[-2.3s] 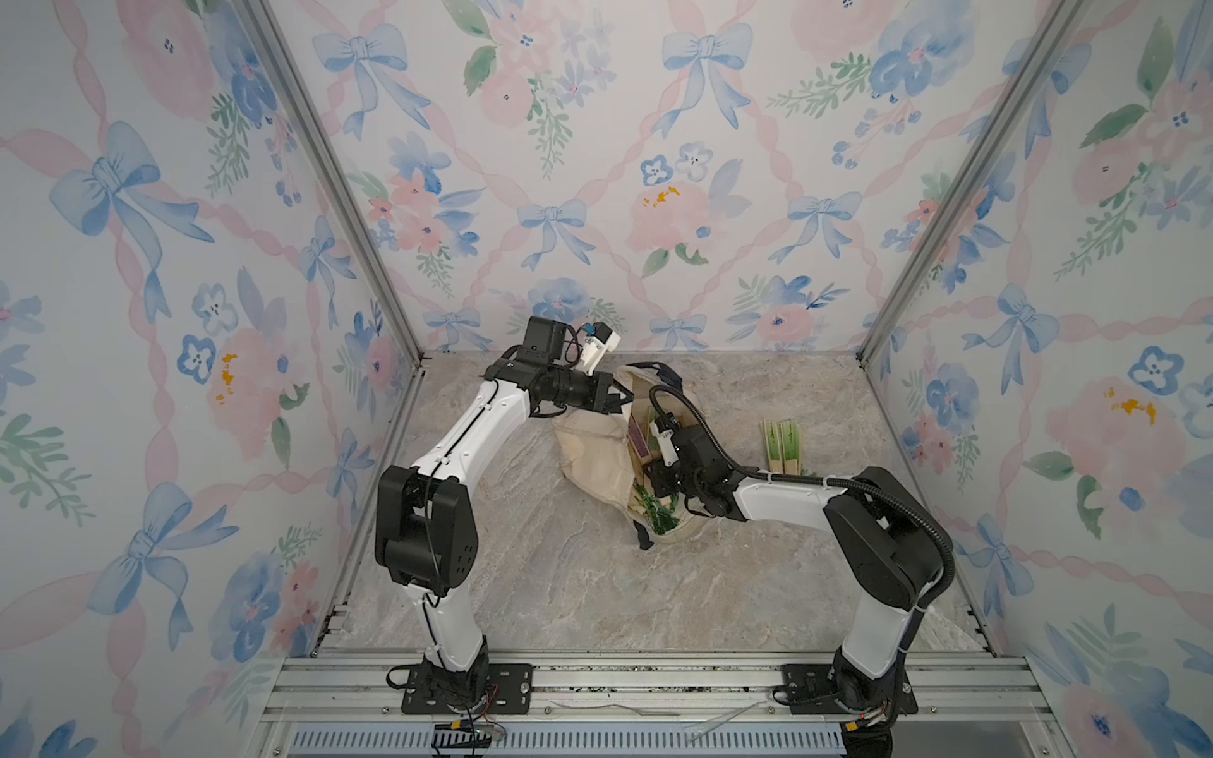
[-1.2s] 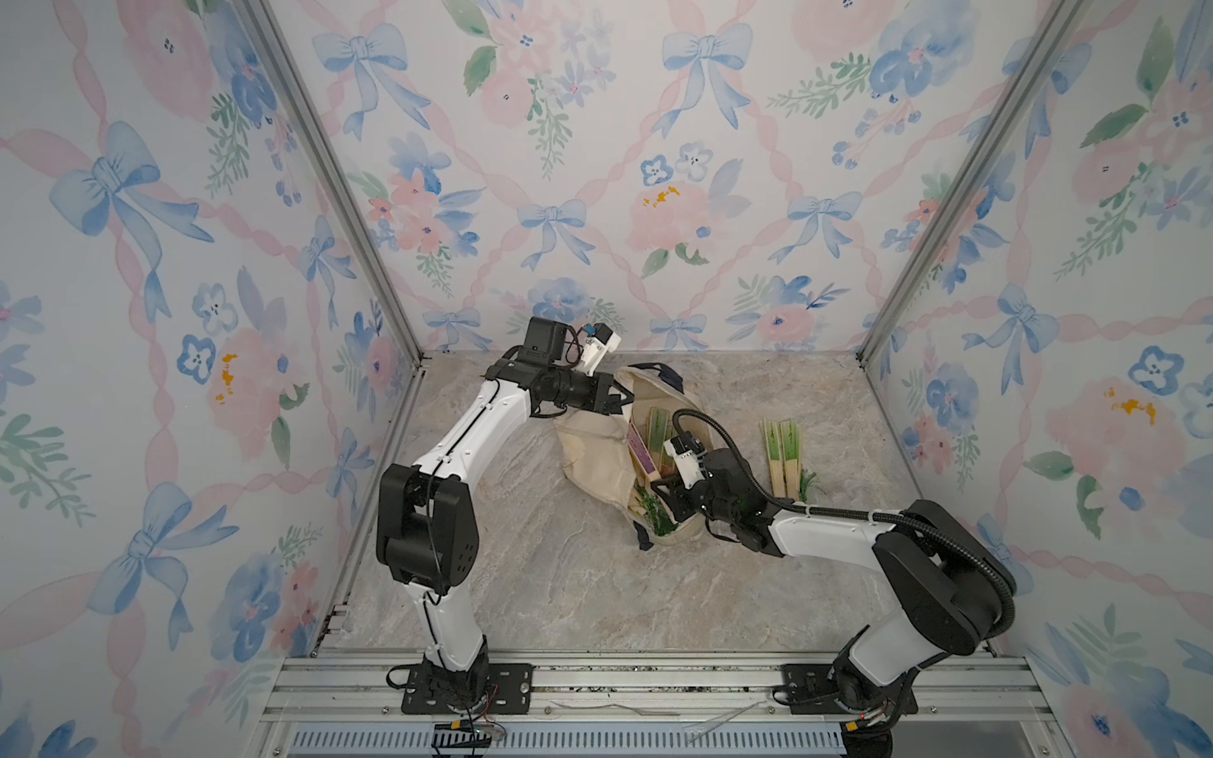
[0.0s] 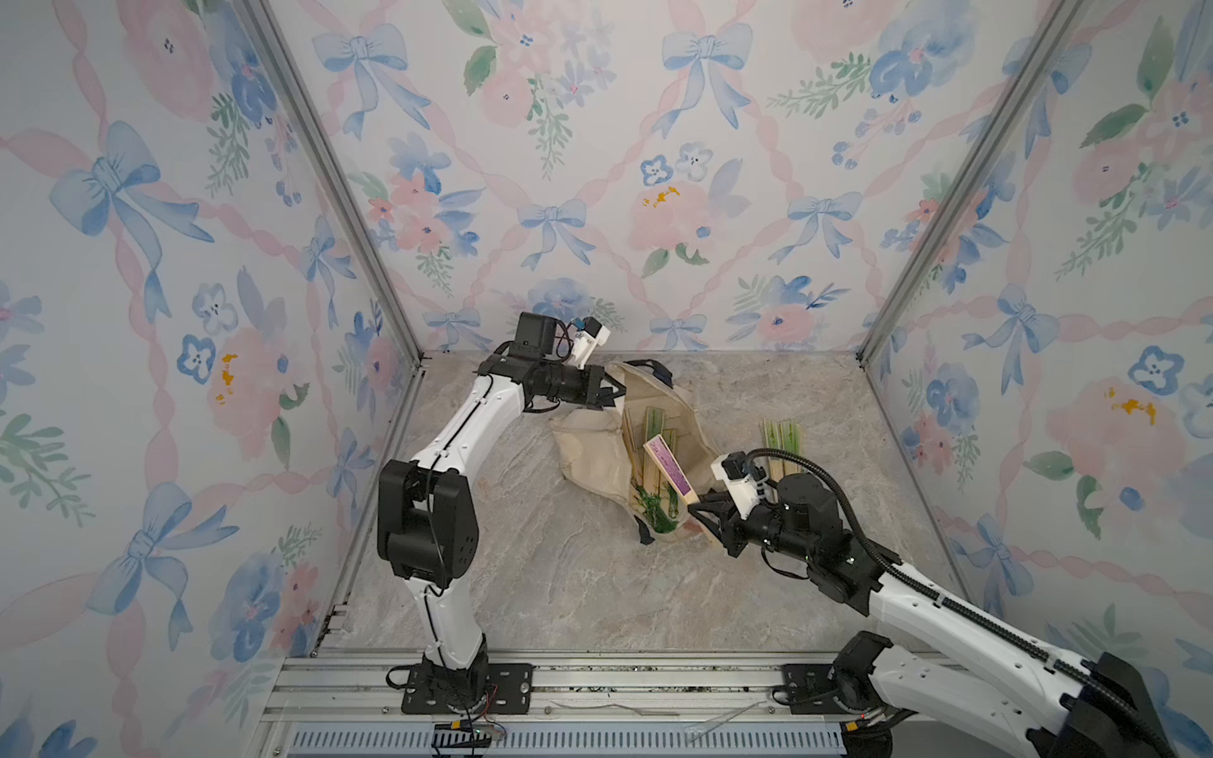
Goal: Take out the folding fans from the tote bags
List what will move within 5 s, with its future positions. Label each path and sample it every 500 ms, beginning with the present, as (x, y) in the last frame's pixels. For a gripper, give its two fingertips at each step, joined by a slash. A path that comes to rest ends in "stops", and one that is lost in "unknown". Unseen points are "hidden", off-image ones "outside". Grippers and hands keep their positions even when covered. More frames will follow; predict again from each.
purple folding fan: (673, 474) (752, 423) (775, 434) (765, 448) (747, 462) (747, 462) hidden (747, 462) stops
robot's right gripper: (690, 507)/(696, 501) (756, 454)/(764, 450) (783, 441)/(793, 442) (753, 457)/(762, 458) (742, 458)/(772, 462) (744, 437)/(771, 433) (655, 481)/(678, 469) (644, 481)/(677, 478) (633, 464)/(663, 464) stops

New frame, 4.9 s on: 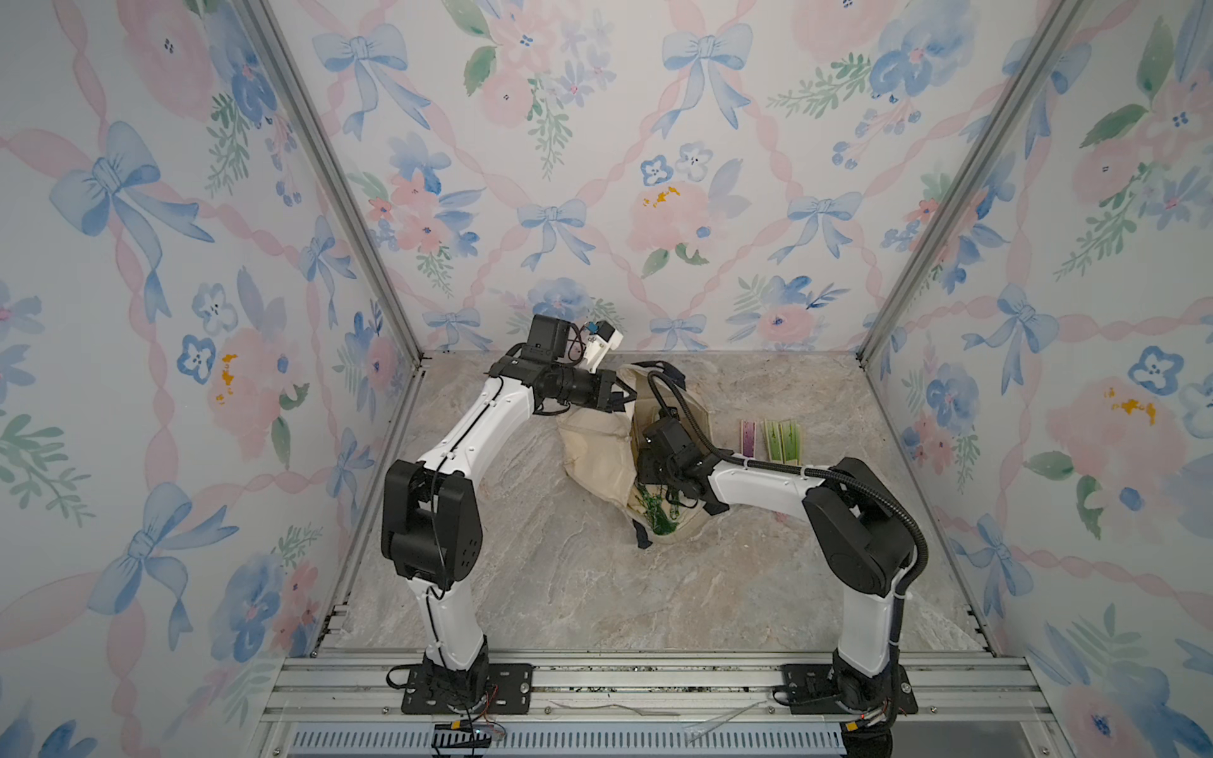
robot's right gripper: (640, 461)/(663, 462) (646, 458)/(666, 460) (649, 460)/(663, 461) (652, 461)/(664, 462) (652, 457)/(663, 458) (642, 447)/(652, 448) stops

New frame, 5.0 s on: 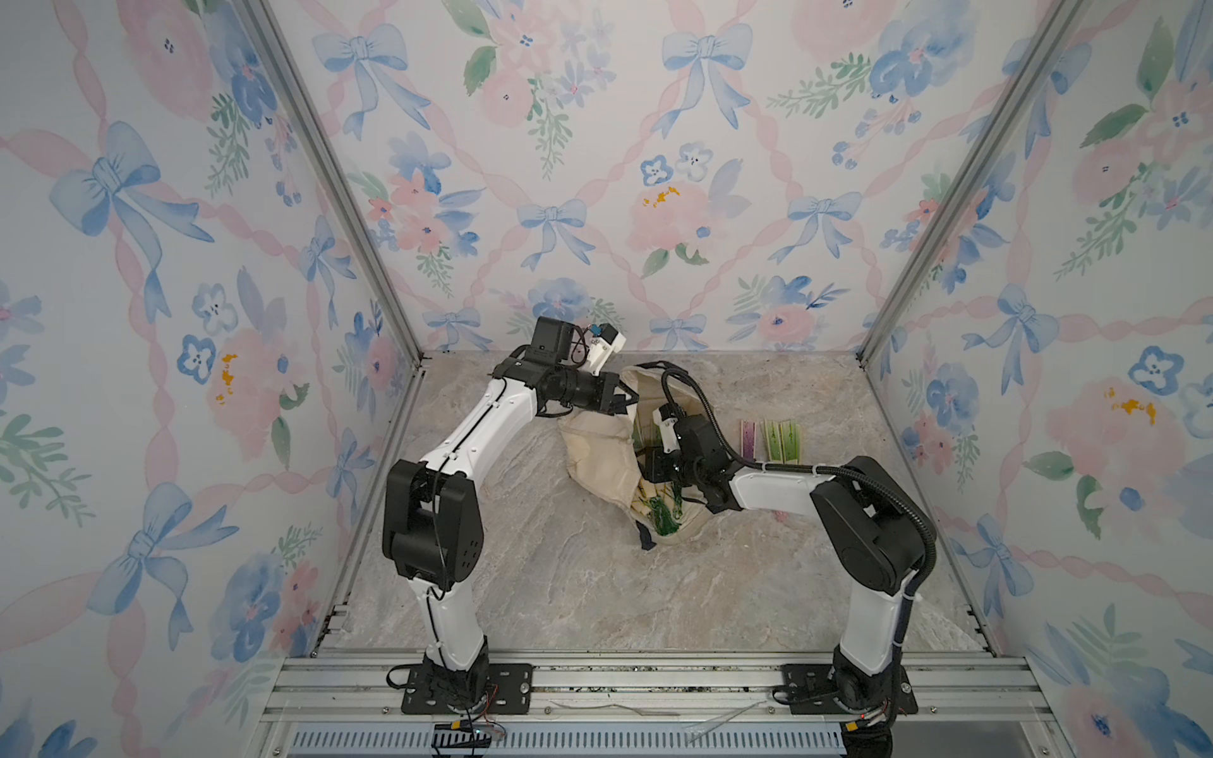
green folding fan: (646, 443) (646, 446) (646, 450) (646, 451) (646, 451) (646, 453) (652, 455) (657, 453) (666, 449) (717, 413) (791, 387)
robot's right gripper: (633, 457)/(648, 456) (633, 464)/(648, 462) (633, 466)/(649, 464) (636, 467)/(650, 464) (639, 465)/(649, 463) (643, 466)/(651, 464) (657, 479)/(665, 477) (666, 486)/(673, 482) (674, 485)/(681, 480) (713, 464)/(721, 457) (782, 417)/(792, 418)

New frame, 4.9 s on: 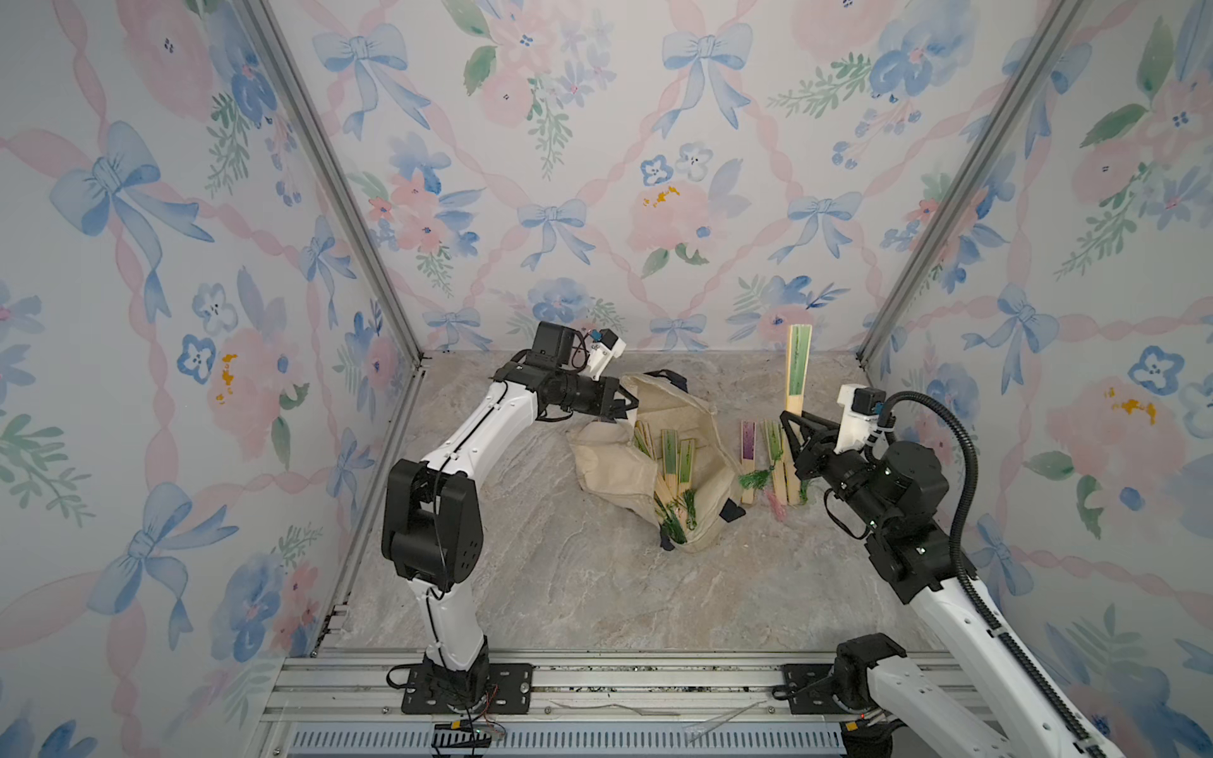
green folding fan: (796, 375) (770, 432) (758, 457) stops
robot's right gripper: (783, 415)/(792, 414) (763, 451)/(773, 452) (753, 467)/(765, 469) (755, 450)/(782, 453) (716, 458)/(739, 448) (660, 489)/(683, 474) (631, 476)/(653, 463) (632, 477)/(654, 465) (630, 468)/(650, 459) stops

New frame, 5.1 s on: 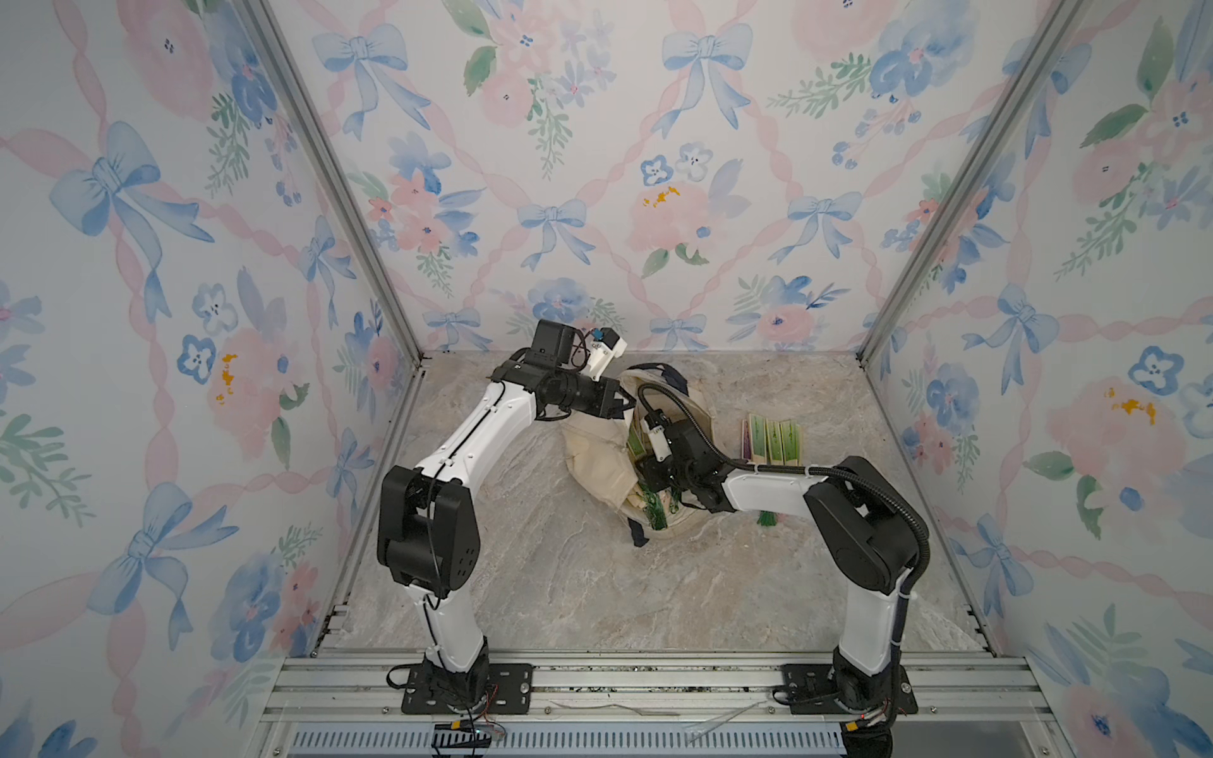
green folding fan: (641, 459) (641, 459) (641, 459) (641, 457) (643, 457) (646, 457) (646, 457) (646, 453) (650, 455) (673, 457) (715, 449)
robot's right gripper: (637, 463)/(648, 459) (638, 463)/(646, 459) (637, 466)/(649, 461) (640, 469)/(652, 464) (644, 467)/(652, 464) (653, 466)/(659, 463) (653, 471)/(660, 468) (654, 476)/(656, 475) (657, 475)/(660, 474) (681, 492)/(683, 490) (728, 485)/(730, 484)

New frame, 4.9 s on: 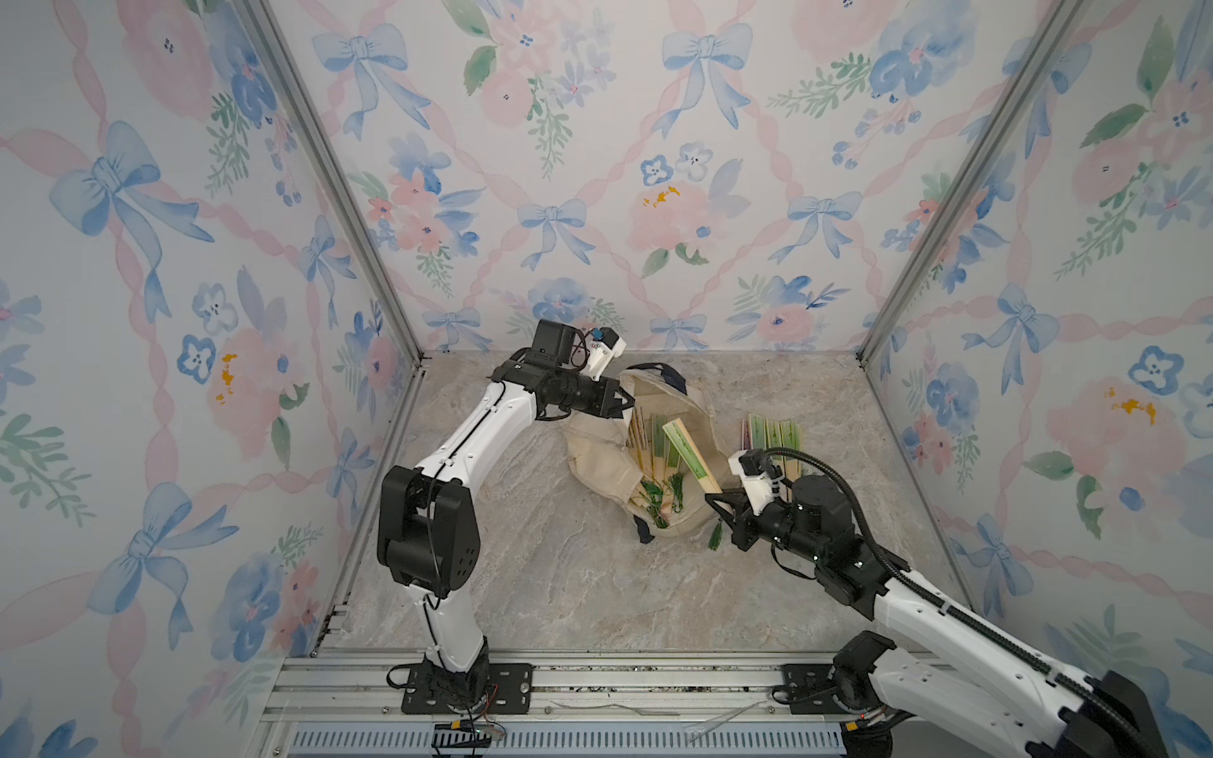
green folding fan: (692, 459) (807, 409) (777, 455) stops
robot's left gripper: (633, 401)/(633, 401) (632, 401)/(633, 401) (632, 400)/(633, 400) (632, 401)/(632, 401) (632, 401)/(632, 401) (633, 401)/(633, 402) (634, 405)/(634, 405) (634, 412)/(635, 412) (628, 428)/(628, 428) (614, 427)/(614, 427) (639, 396)/(640, 396)
robot's right gripper: (708, 496)/(710, 494) (798, 446)/(800, 446) (774, 463)/(776, 464) (767, 460)/(791, 468) (737, 449)/(756, 445) (647, 500)/(665, 487) (622, 487)/(641, 477) (615, 482)/(634, 474) stops

